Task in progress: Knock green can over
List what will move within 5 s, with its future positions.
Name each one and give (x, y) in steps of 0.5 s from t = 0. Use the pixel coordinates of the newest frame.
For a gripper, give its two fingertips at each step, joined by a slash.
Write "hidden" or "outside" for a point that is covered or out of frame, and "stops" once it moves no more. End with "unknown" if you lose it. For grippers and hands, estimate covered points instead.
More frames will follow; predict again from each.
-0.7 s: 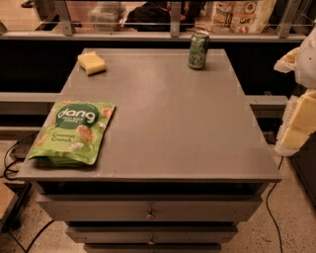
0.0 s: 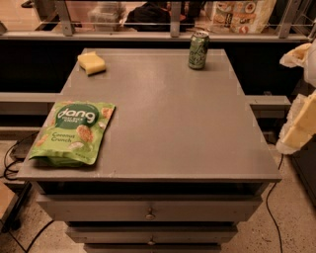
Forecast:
robot gripper: (282, 149)/(282, 61) (265, 131)/(276, 58) (247, 113)/(269, 55) (234, 98)/(263, 51) (230, 90)/(259, 46) (219, 84)/(250, 43) (205, 78)/(240, 42) (195, 72)/(233, 44) (189, 63)/(225, 43) (183, 55)/(218, 41) (177, 51)/(210, 40)

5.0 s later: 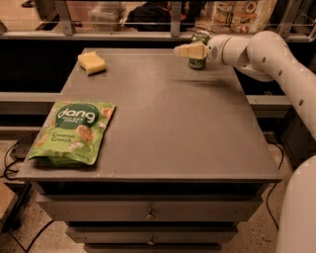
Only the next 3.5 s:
green can: (198, 50) (198, 50) (199, 50) (200, 48) (199, 44) (203, 58) (203, 76) (201, 93)
robot gripper: (177, 51)/(210, 40) (175, 50)/(208, 39) (182, 47)/(202, 38) (189, 44)/(196, 37) (187, 43)/(193, 34) (191, 62)/(195, 49) (192, 84)/(193, 69) (191, 102)/(191, 85)

